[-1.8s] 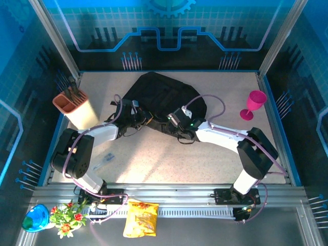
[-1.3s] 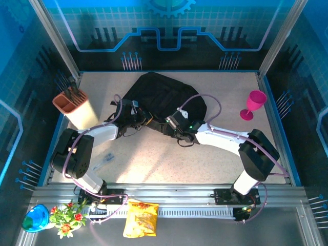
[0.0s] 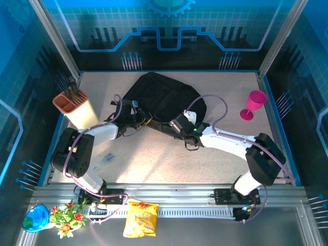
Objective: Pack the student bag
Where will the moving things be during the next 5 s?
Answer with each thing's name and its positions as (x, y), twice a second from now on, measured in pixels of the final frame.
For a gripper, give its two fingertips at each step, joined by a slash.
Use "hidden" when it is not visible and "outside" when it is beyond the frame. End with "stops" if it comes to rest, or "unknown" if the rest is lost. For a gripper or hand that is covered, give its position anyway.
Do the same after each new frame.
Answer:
black backpack: (164, 105) (163, 104) (161, 102) (155, 100) (153, 100) (153, 100) (153, 100) (155, 98) (157, 96) stops
robot's left gripper: (151, 117)/(151, 117) (151, 117)/(151, 117) (147, 115)/(149, 112) (136, 123)/(143, 115) (141, 133)/(145, 122) (146, 131)/(148, 125) (148, 129)/(148, 128) (148, 127)/(149, 126) (144, 121)/(145, 120) stops
robot's right gripper: (184, 131)/(184, 131) (198, 128)/(198, 128) (195, 123)/(195, 123) (166, 125)/(166, 125) (152, 130)/(152, 130) (155, 133)/(155, 133) (173, 130)/(173, 130) (187, 124)/(187, 124) (178, 131)/(183, 130) (171, 125)/(178, 124) (173, 124)/(178, 123)

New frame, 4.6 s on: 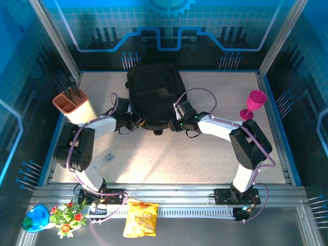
black backpack: (157, 96) (157, 96) (157, 96) (157, 96) (152, 98) (149, 102) (149, 103) (149, 103) (149, 104) (152, 108) (156, 113)
robot's left gripper: (144, 121)/(145, 120) (144, 121)/(145, 120) (144, 121)/(145, 121) (142, 123)/(146, 119) (125, 128)/(133, 118) (133, 131)/(138, 123) (135, 131)/(136, 129) (135, 131)/(136, 130) (138, 131)/(138, 130) (137, 143)/(143, 141) (142, 133)/(151, 131)
robot's right gripper: (172, 125)/(177, 124) (173, 124)/(178, 122) (175, 122)/(176, 122) (180, 120)/(180, 120) (156, 124)/(156, 124) (148, 133)/(148, 133) (164, 131)/(164, 131) (174, 121)/(174, 121) (176, 117)/(176, 117) (183, 131)/(183, 131) (179, 129)/(181, 129)

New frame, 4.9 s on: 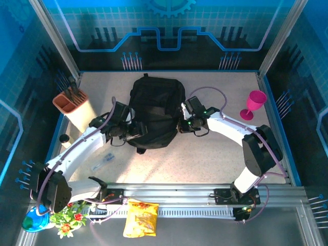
black backpack: (156, 113) (156, 113) (156, 113) (156, 113) (156, 113) (156, 114) (156, 114) (157, 115) (163, 120) (165, 121) (166, 122)
robot's left gripper: (136, 135)/(145, 132) (156, 135)/(164, 133) (161, 138)/(168, 137) (162, 138)/(169, 138) (164, 140)/(169, 140) (164, 145)/(167, 145) (155, 135)/(165, 135) (144, 115)/(158, 114) (157, 112)/(168, 112) (169, 113)/(176, 113) (173, 114)/(177, 114)
robot's right gripper: (180, 129)/(181, 129) (180, 129)/(182, 129) (181, 124)/(184, 124) (180, 126)/(184, 127) (182, 120)/(182, 120) (186, 113)/(186, 113) (179, 112)/(191, 112) (177, 125)/(188, 126) (186, 139)/(197, 140) (189, 129)/(201, 131) (189, 126)/(200, 129)

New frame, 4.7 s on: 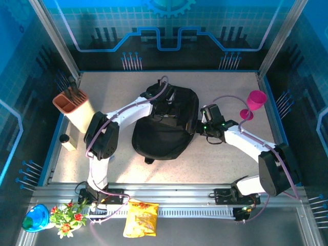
clear and blue stationery case: (102, 162) (102, 162) (102, 162) (102, 162) (102, 162) (102, 162) (111, 155) (122, 148) (128, 145) stops
robot's left gripper: (171, 114)/(177, 114) (174, 114)/(175, 114) (164, 112)/(164, 112) (141, 113)/(141, 113) (124, 119)/(138, 114) (102, 152)/(118, 142) (106, 156)/(121, 146) (129, 143)/(143, 137) (123, 151)/(136, 140) (120, 151)/(133, 139) (119, 147)/(129, 139)
robot's right gripper: (190, 127)/(201, 129) (189, 127)/(199, 129) (189, 126)/(197, 129) (192, 119)/(200, 121) (192, 110)/(205, 113) (182, 117)/(197, 118) (181, 119)/(196, 120) stops

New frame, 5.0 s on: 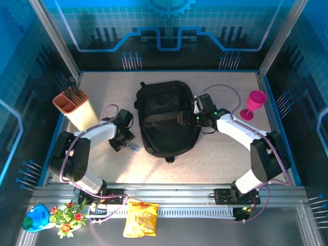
clear and blue stationery case: (129, 143) (131, 141) (134, 138) (137, 134) (143, 130) (158, 123) (184, 118) (193, 125) (196, 115) (187, 118) (180, 124)
robot's left gripper: (119, 147)/(129, 139) (123, 141)/(128, 137) (125, 139)/(131, 135) (132, 127)/(138, 123) (138, 121)/(143, 116) (136, 119)/(148, 110) (155, 108)/(168, 108) (161, 113)/(172, 115) (171, 124)/(176, 126) stops
robot's right gripper: (181, 119)/(196, 120) (180, 119)/(194, 120) (176, 120)/(189, 121) (153, 130)/(164, 127) (143, 133)/(149, 132) (155, 129)/(158, 129) (186, 124)/(188, 124) (193, 131)/(195, 132) (195, 120)/(198, 121) (186, 119)/(188, 120) (182, 132)/(184, 133)

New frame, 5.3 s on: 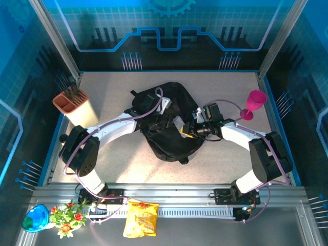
robot's left gripper: (164, 117)/(171, 120) (163, 117)/(169, 121) (163, 117)/(169, 121) (164, 116)/(165, 117) (164, 114)/(165, 115) (159, 116)/(163, 118) (139, 111)/(151, 111) (127, 113)/(144, 110) (126, 114)/(143, 110) (122, 117)/(139, 111) (115, 120)/(131, 112)
robot's right gripper: (182, 132)/(184, 133) (183, 132)/(185, 134) (183, 133)/(185, 134) (183, 133)/(185, 134) (180, 129)/(182, 131) (173, 122)/(174, 124) (174, 118)/(181, 124) (178, 125)/(183, 127) (171, 118)/(172, 119) (174, 115)/(181, 114) (155, 119)/(163, 112)

